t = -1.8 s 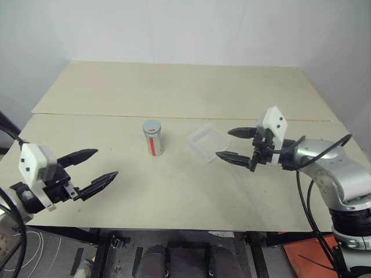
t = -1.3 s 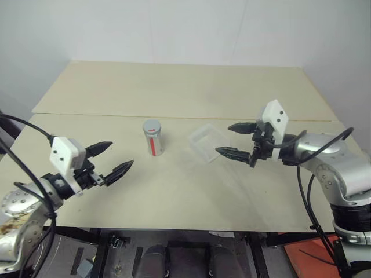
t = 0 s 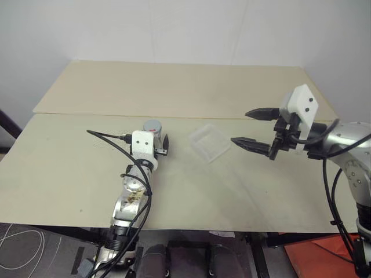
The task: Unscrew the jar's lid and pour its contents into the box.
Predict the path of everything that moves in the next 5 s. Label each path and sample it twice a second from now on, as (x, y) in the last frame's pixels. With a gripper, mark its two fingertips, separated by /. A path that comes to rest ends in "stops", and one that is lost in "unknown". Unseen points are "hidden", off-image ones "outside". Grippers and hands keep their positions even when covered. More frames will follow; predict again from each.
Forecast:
silver jar with red stripe: (154, 140) (155, 140) (157, 139) (155, 137) (152, 132) (159, 127) (159, 129) (157, 136) (157, 137) (161, 134) (165, 133)
gray lid with red arrow: (152, 127) (154, 126) (157, 125) (154, 122) (150, 114) (156, 108) (156, 110) (155, 116) (155, 117) (159, 115) (163, 114)
left gripper: (140, 133)/(167, 134) (144, 131)/(167, 131) (148, 129)/(167, 129) (154, 124)/(167, 130) (163, 115)/(169, 131) (173, 111)/(176, 129) (175, 114)/(177, 131) (174, 120)/(175, 140) (174, 122)/(176, 141) (179, 120)/(180, 137) (183, 119)/(184, 136)
right gripper: (245, 114)/(230, 139) (242, 119)/(228, 145) (239, 124)/(226, 151) (214, 111)/(201, 138) (173, 89)/(161, 118) (162, 89)/(149, 116) (156, 98)/(147, 120) (147, 106)/(150, 130) (170, 103)/(173, 131) (174, 98)/(166, 127) (157, 97)/(144, 124)

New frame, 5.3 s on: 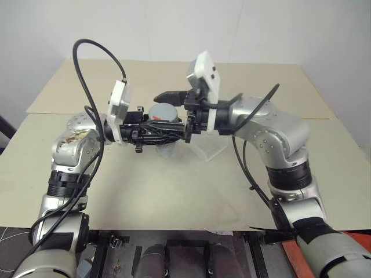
gray lid with red arrow: (163, 114) (155, 116) (158, 115) (160, 113) (161, 111) (159, 111) (162, 111) (162, 110) (161, 110) (161, 110) (164, 94)
left gripper: (182, 120)/(184, 137) (176, 121)/(176, 139) (178, 120)/(179, 137) (180, 118)/(181, 135) stops
right gripper: (153, 100)/(141, 124) (202, 89)/(188, 108) (189, 92)/(175, 114) (170, 91)/(156, 116) (170, 91)/(154, 116) (204, 87)/(187, 107) (177, 87)/(163, 115) (168, 89)/(153, 117) (166, 90)/(152, 117) (164, 92)/(150, 118) (162, 78)/(151, 100)

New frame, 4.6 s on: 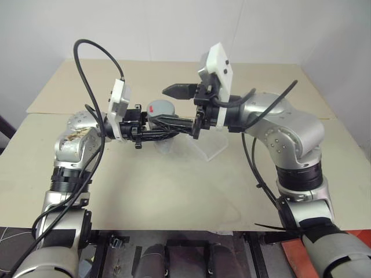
silver jar with red stripe: (162, 130) (162, 129) (159, 125) (157, 117) (165, 111) (189, 100) (213, 106) (178, 100) (161, 127) (164, 140) (162, 142)
gray lid with red arrow: (161, 110) (165, 90) (193, 93) (240, 135) (246, 157) stops
left gripper: (179, 116)/(180, 133) (178, 118)/(179, 134) (174, 114)/(176, 129) (167, 104)/(174, 118) (172, 101)/(182, 109) (198, 101)/(205, 95) (222, 105)/(230, 109) (184, 99)/(193, 93) (156, 116)/(173, 121) (156, 129)/(176, 138) (134, 135)/(151, 154)
right gripper: (162, 92)/(148, 119) (162, 75)/(151, 95) (189, 83)/(180, 96) (238, 128)/(228, 136) (240, 146)/(228, 155) (226, 133)/(215, 148) (231, 131)/(219, 145) (234, 130)/(221, 144) (230, 129)/(217, 145) (225, 133)/(212, 149) (224, 137)/(212, 155)

